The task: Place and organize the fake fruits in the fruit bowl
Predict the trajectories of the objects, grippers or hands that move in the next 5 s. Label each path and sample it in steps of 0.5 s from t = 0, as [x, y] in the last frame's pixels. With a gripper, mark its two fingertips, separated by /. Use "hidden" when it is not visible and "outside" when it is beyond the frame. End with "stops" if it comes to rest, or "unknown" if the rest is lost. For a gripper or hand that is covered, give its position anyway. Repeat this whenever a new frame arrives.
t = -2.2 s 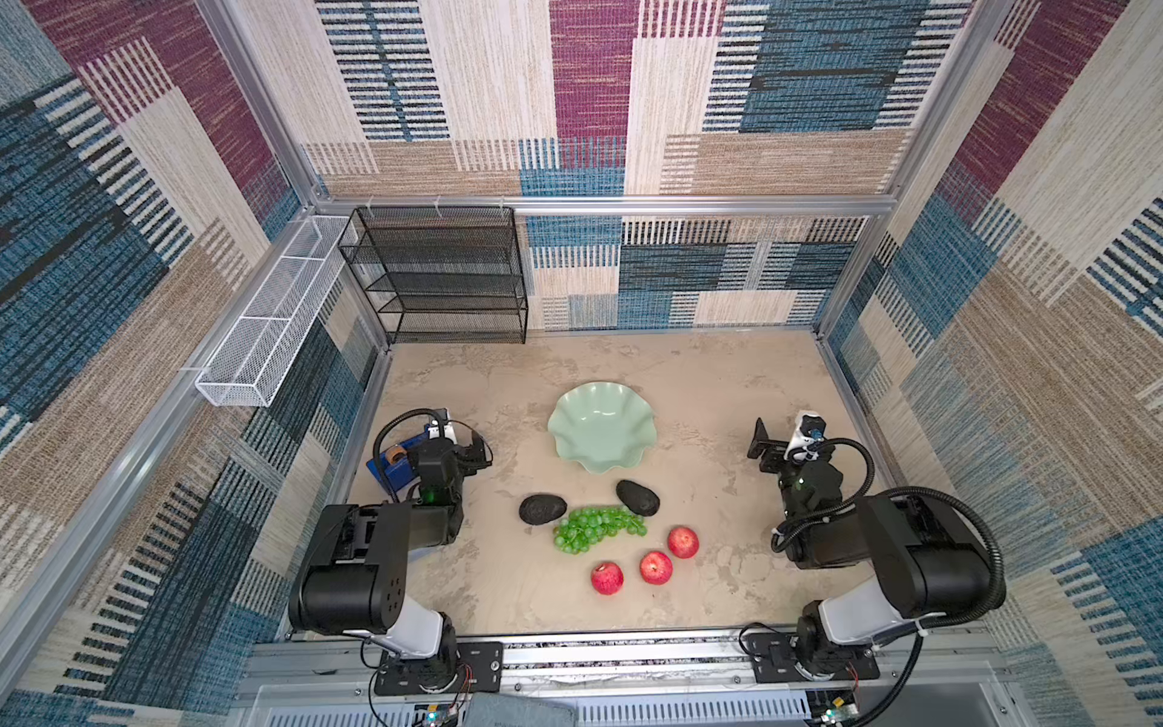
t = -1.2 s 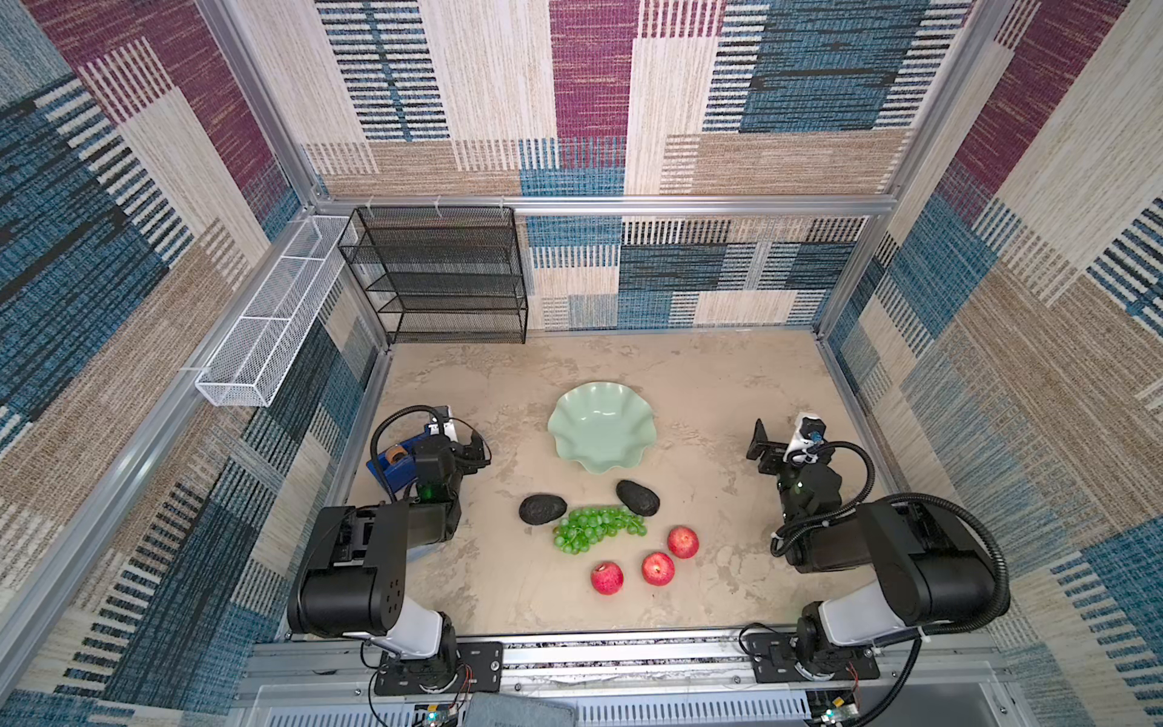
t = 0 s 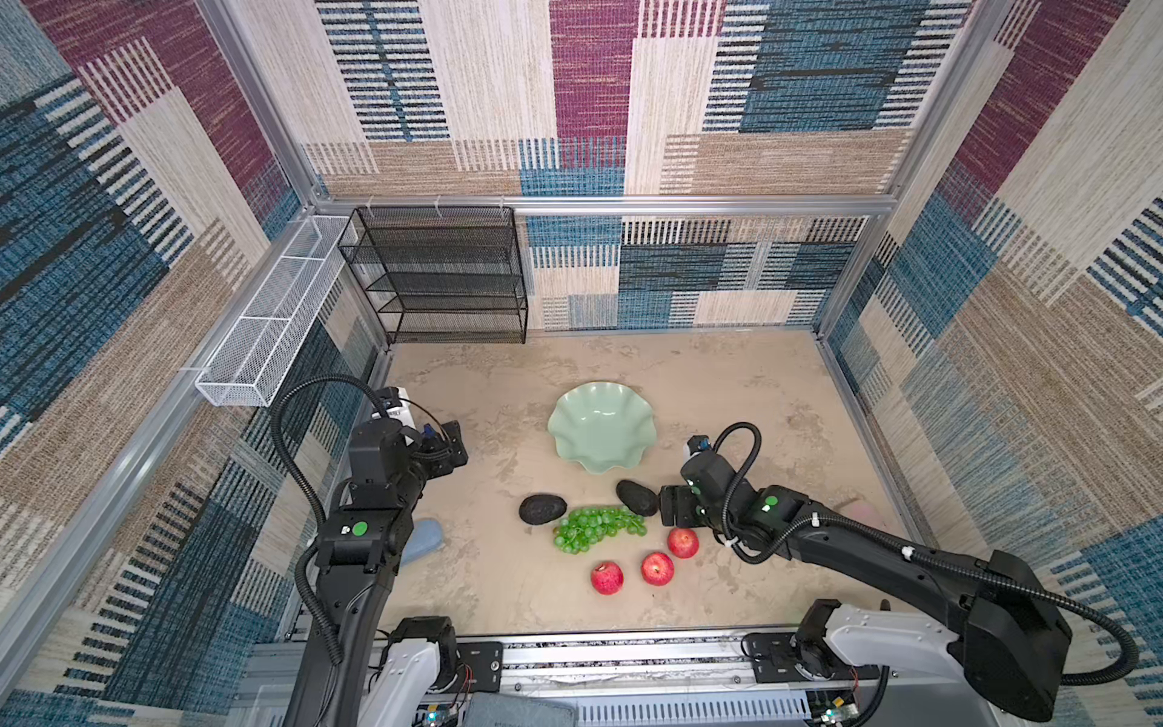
red apple: [683, 542] hidden hidden hidden hidden [602, 414] stops
dark avocado: [541, 509] [541, 509] [541, 509] [541, 509] [541, 509] [542, 509] [545, 508] [548, 506] [550, 505] [565, 455] [585, 438]
robot's left gripper: [407, 439]/[457, 425] [407, 442]/[458, 429] [405, 443]/[456, 429] [406, 445]/[457, 431] [455, 464]/[494, 456] [503, 510]/[541, 504] [511, 521]/[549, 507] [525, 511]/[562, 494] [534, 499]/[558, 489] [531, 447]/[556, 442] [579, 427]/[603, 425]
robot's right gripper: [658, 500]/[699, 498] [671, 538]/[711, 539] [672, 535]/[697, 536] [604, 413]/[627, 409] [584, 410]/[606, 404] [589, 387]/[628, 377] [617, 410]/[657, 398] [626, 410]/[667, 399] [632, 410]/[673, 399] [633, 415]/[674, 404] [648, 451]/[687, 443]

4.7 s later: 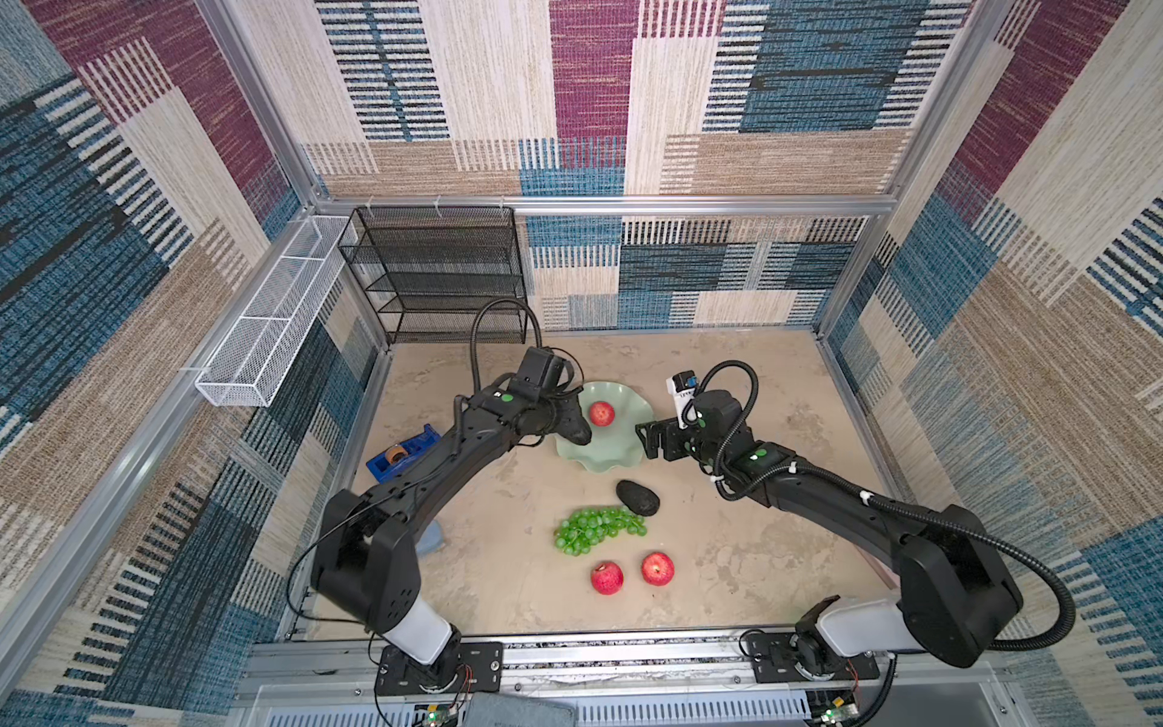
red apple: [658, 569] [658, 569] [658, 569] hidden [658, 551] [639, 460] [625, 429] stops
dark avocado: [572, 427] [594, 445] stops
robot's left gripper: [556, 416]/[581, 412] [581, 436]/[607, 433] [578, 417]/[607, 412] [514, 415]/[552, 407] [466, 459]/[504, 443] [466, 467]/[502, 451] [481, 498]/[513, 485] [521, 524]/[553, 517] [594, 553]/[629, 558] [594, 566]/[629, 573] [600, 555]/[625, 560]
robot's right gripper: [637, 428]/[678, 418] [651, 462]/[689, 455] [641, 522]/[678, 512] [645, 570]/[682, 561] [647, 565]/[672, 559] [630, 443]/[654, 441] [611, 426]/[631, 422] [607, 411]/[637, 406] [634, 406]/[673, 398] [646, 412]/[686, 404] [647, 413]/[687, 405]

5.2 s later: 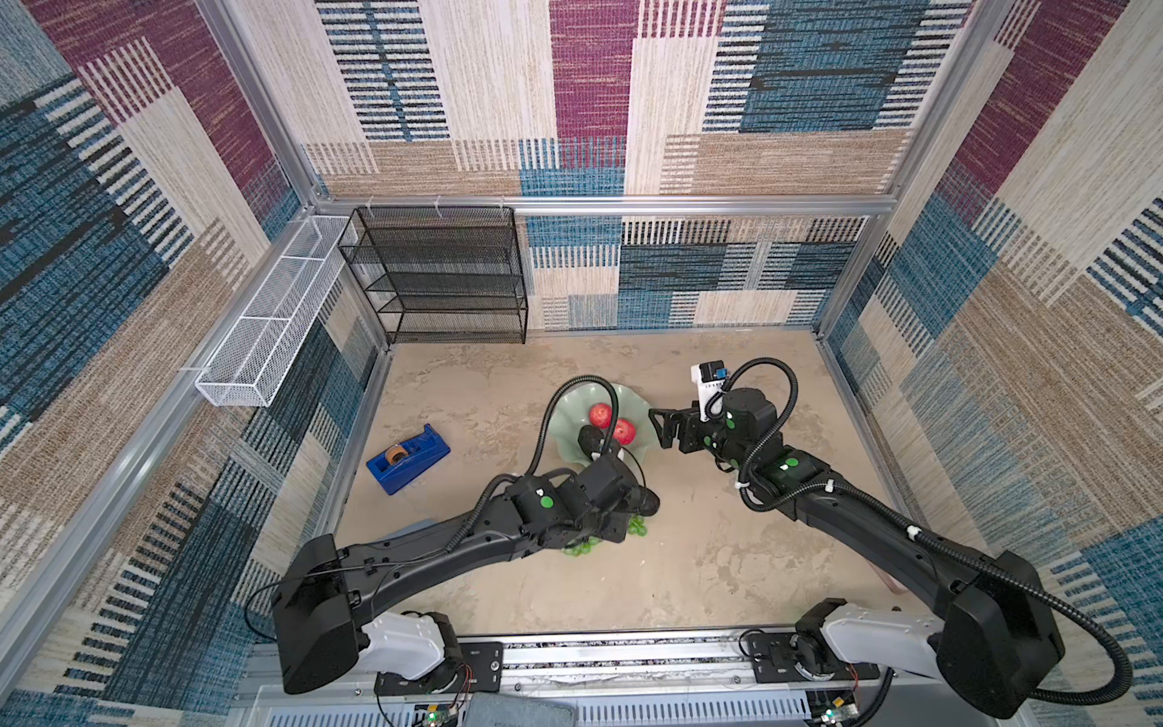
dark avocado: [638, 496] [638, 496] [638, 496] [638, 496] [645, 495] [665, 485] [626, 432] [612, 440] [599, 447] stops
robot's left gripper: [602, 506]/[628, 513] [603, 439]/[626, 448] [602, 436]/[633, 449] [559, 408]/[598, 417] [480, 468]/[522, 460] [493, 469]/[534, 460] [527, 470]/[564, 474] [543, 481]/[576, 493] [550, 474]/[582, 492] [538, 483]/[570, 505] [538, 485]/[570, 507]
robot's right gripper: [650, 413]/[691, 405] [665, 431]/[706, 426] [659, 469]/[697, 464] [639, 501]/[673, 490] [630, 496]/[655, 491] [668, 494]/[689, 491] [602, 434]/[621, 425] [584, 450]/[607, 437] [607, 493]/[637, 464] [588, 532]/[607, 486] [575, 546]/[587, 501]

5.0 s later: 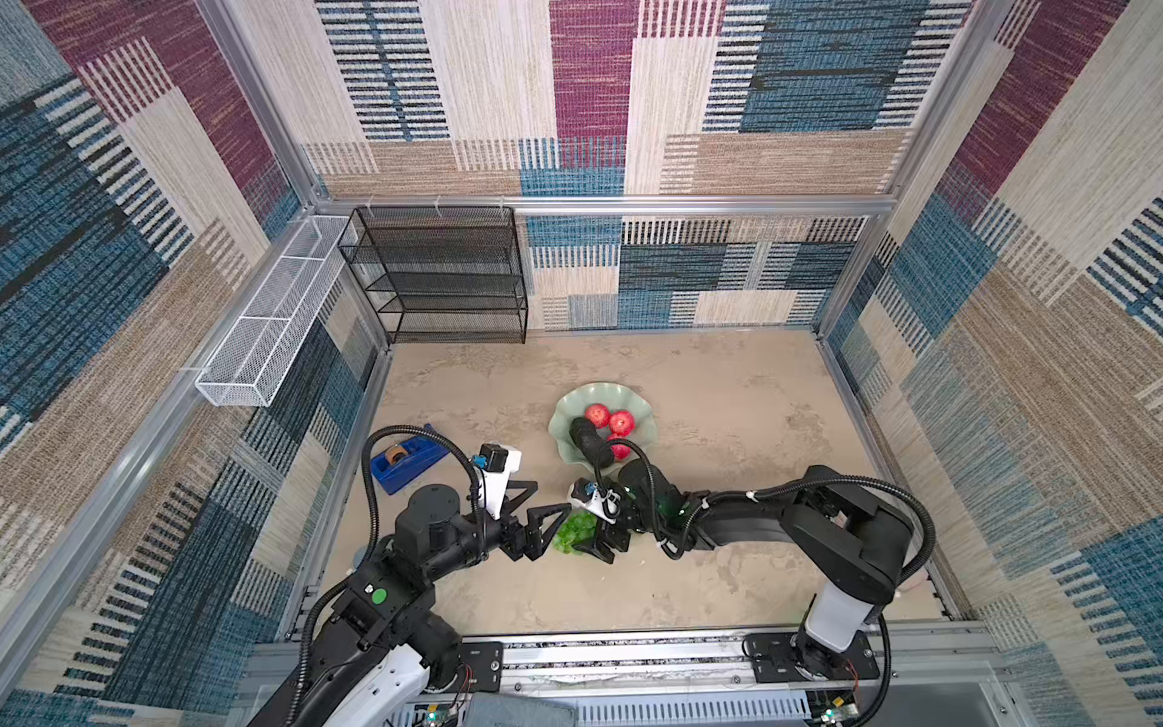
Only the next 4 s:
green grape bunch: [594, 529] [596, 529] [583, 467] [598, 423] stops
robot's left gripper: [538, 485]/[570, 507] [537, 485]/[570, 507] [536, 484]/[568, 506] [539, 482]/[572, 503] [524, 457]/[567, 472] [423, 463]/[472, 454] [429, 459]/[474, 452] [427, 443]/[472, 435] [427, 442]/[472, 435]
robot's right gripper: [575, 546]/[587, 501] [574, 531]/[579, 514] [570, 463]/[578, 449] [585, 416]/[598, 406] [589, 403]/[625, 379] [711, 421]/[761, 422] [763, 407]/[815, 417] [755, 411]/[805, 415] [749, 427]/[797, 429]

